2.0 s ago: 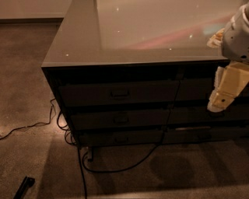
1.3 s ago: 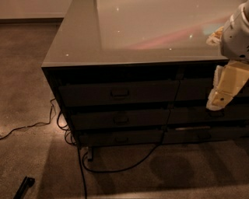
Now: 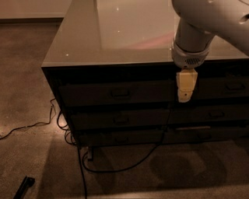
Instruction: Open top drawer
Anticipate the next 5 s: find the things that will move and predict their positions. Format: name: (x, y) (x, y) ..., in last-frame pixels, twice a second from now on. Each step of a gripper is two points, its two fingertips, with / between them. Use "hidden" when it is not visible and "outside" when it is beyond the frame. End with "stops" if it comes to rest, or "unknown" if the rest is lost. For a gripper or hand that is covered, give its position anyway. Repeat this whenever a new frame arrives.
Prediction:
robot gripper with yellow fingers: (183, 101)/(174, 49) (181, 105)/(168, 56) (174, 111)/(161, 65) (173, 112)/(159, 68) (166, 113)/(150, 73) (157, 113)/(140, 75) (153, 109)/(136, 73) (154, 111)/(141, 74) (154, 109)/(144, 73) (153, 107)/(146, 71) (150, 108)/(145, 73)

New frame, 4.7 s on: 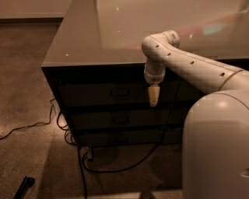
dark gray drawer with metal handle: (120, 92) (120, 92) (120, 92) (120, 93) (120, 98) (120, 102) (120, 101) (120, 100) (120, 102) (121, 104) (121, 105)
green chip bag: hidden hidden hidden (119, 74) (119, 78) (119, 82) (119, 81) (119, 80) (119, 83) (120, 85) (120, 86)
robot gripper with yellow fingers: (153, 106)/(147, 70) (149, 109)/(144, 74) (146, 108)/(143, 80) (145, 103)/(143, 90) (146, 103)/(144, 95) (146, 106)/(145, 98) (146, 108)/(145, 97) (147, 116)/(145, 94) (150, 127)/(146, 93) (153, 131)/(146, 95) (154, 131)/(148, 96)

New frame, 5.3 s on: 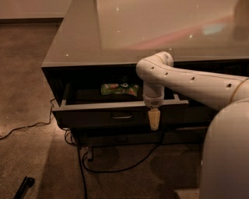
dark gray drawer with metal handle: (121, 105) (121, 109) (121, 115) (121, 115) (121, 114) (121, 113) (121, 112) (121, 114) (122, 120) (123, 125) (123, 126)
green chip bag: (120, 86) (120, 91) (121, 100) (121, 99) (121, 98) (121, 95) (121, 94) (121, 97) (122, 106) (122, 113) (122, 113)
robot gripper with yellow fingers: (154, 129)/(150, 96) (155, 128)/(153, 109) (158, 134)/(156, 122) (158, 132)/(156, 122) (158, 131)/(156, 121) (160, 137)/(159, 115) (164, 147)/(161, 108) (170, 153)/(168, 116) (174, 152)/(172, 130) (176, 152)/(174, 141) (176, 154)/(174, 141)

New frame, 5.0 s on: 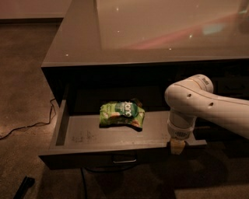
robot gripper with yellow fingers: (176, 154)/(174, 141) (175, 164)/(173, 130) (176, 166)/(173, 124) (176, 161)/(174, 123) (176, 151)/(174, 125) (175, 138)/(173, 129) (174, 130)/(172, 126) (172, 130)/(170, 126) (168, 132)/(166, 128) (166, 135)/(165, 130) (170, 136)/(169, 132)

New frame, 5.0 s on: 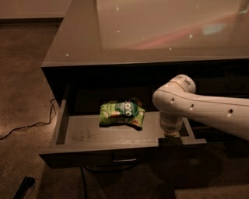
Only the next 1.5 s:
robot gripper with yellow fingers: (170, 136)/(169, 132) (174, 140)/(172, 135) stops

